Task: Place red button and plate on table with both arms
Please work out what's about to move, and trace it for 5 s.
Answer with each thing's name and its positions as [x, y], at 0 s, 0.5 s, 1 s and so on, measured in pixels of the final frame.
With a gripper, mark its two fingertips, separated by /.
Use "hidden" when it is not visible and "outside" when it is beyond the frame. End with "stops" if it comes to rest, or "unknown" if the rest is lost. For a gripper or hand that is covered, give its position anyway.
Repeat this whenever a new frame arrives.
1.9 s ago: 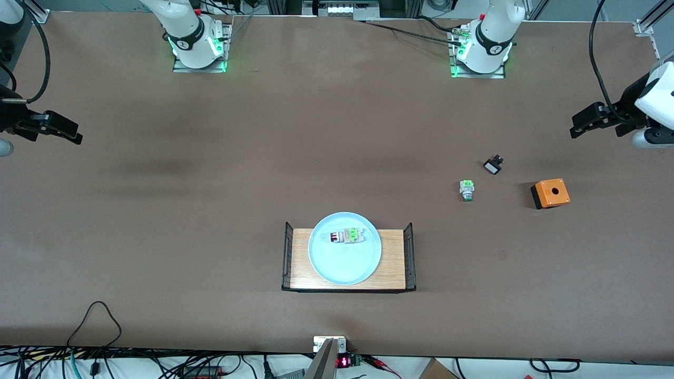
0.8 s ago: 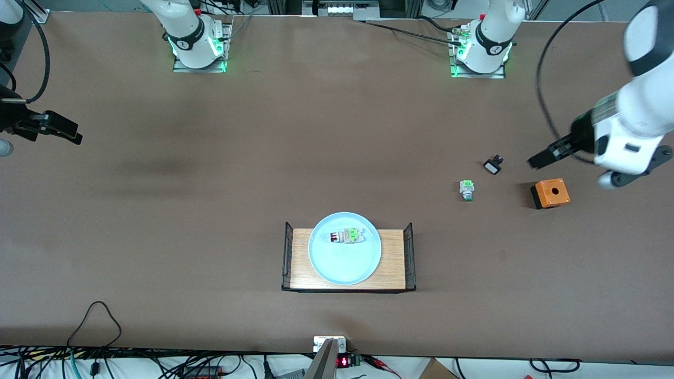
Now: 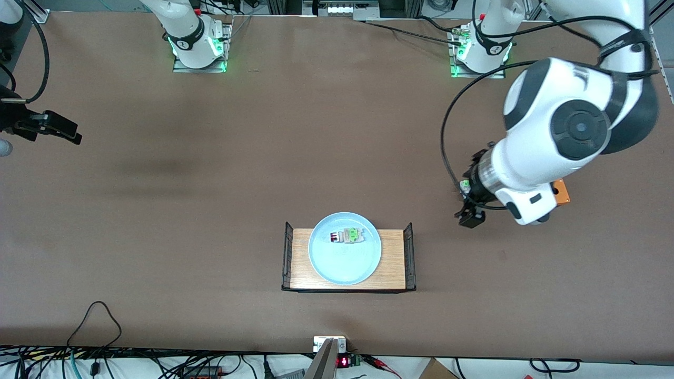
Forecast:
red button with white and green body: [347, 236] [347, 236] [347, 236] [347, 236] [347, 236] [347, 236] [349, 236] [361, 230] [374, 225] [406, 218] [468, 214]
robot's left gripper: [459, 215]/[467, 178] [417, 231]/[413, 193] [369, 243]/[363, 208] [355, 252]/[350, 220] [355, 254]/[351, 223] [356, 254]/[352, 224] [354, 249]/[352, 232] [355, 248]/[353, 234] [370, 240]/[369, 225] [409, 231]/[413, 215] [471, 227]/[480, 214]

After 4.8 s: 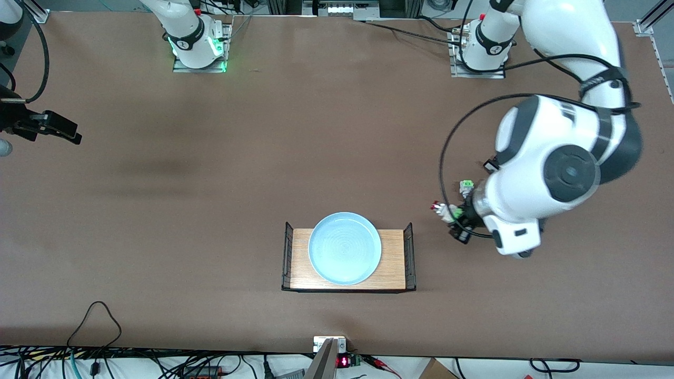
red button with white and green body: [447, 212] [499, 217] [510, 226] stops
robot's left gripper: [450, 226]/[457, 211] [499, 230]/[510, 219] [508, 239]/[520, 233] [506, 235]/[518, 233] [500, 236]/[512, 235] [499, 238]/[522, 237] [522, 240]/[552, 238] [554, 218]/[590, 218] [580, 184]/[622, 185] [601, 146]/[646, 147] [582, 128]/[625, 130]
robot's right gripper: [37, 137]/[78, 141] [45, 140]/[84, 142] [47, 141]/[86, 143] [107, 139]/[142, 144] [180, 131]/[212, 146] [257, 159]/[283, 177] [279, 183]/[300, 202] [301, 199]/[318, 219] [308, 212]/[324, 232] [312, 218]/[326, 239] [314, 219]/[327, 239]

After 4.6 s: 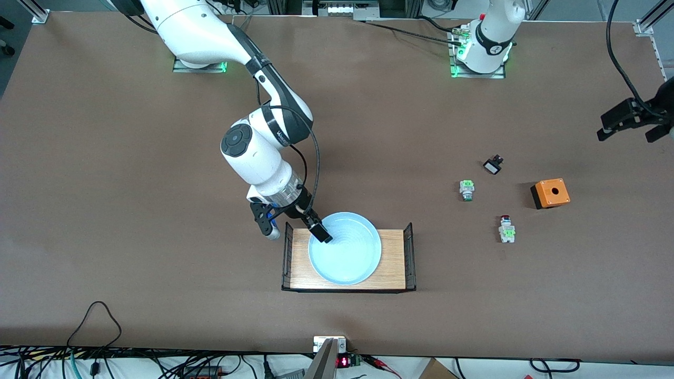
light blue plate: [344, 248] [344, 248] [344, 248] [344, 248] [346, 249] [345, 251] [345, 253] [338, 240] [302, 224] [249, 214] [205, 197]
robot's left gripper: [600, 138]/[645, 139] [581, 126]/[624, 128] [589, 122]/[634, 124] [597, 122]/[643, 122] [590, 140]/[635, 141] [592, 150]/[639, 152] [593, 147]/[639, 148] [597, 141]/[644, 142] [599, 141]/[645, 142] [609, 141]/[656, 141] [606, 140]/[653, 141]
robot's right gripper: [313, 218]/[327, 239] [315, 219]/[327, 239] [316, 219]/[328, 238] [317, 221]/[326, 234] [318, 222]/[325, 233] [321, 226]/[322, 229] [324, 225]/[324, 226] [316, 212]/[316, 212] [280, 194]/[280, 195] [217, 190]/[218, 190] [161, 182]/[162, 182]

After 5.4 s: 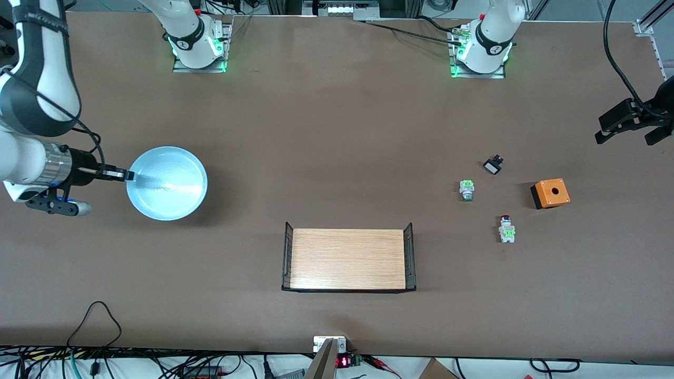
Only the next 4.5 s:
light blue plate: [166, 183] [166, 184] [169, 176] [174, 172] [180, 169] stops
robot's right gripper: [130, 175]/[131, 175] [132, 179]/[132, 179] [137, 173]/[138, 173] [147, 166]/[148, 166] [139, 165]/[153, 164] [154, 168]/[179, 170] [135, 172]/[163, 172] [103, 170]/[137, 172] [58, 159]/[98, 163] [47, 149]/[87, 154]

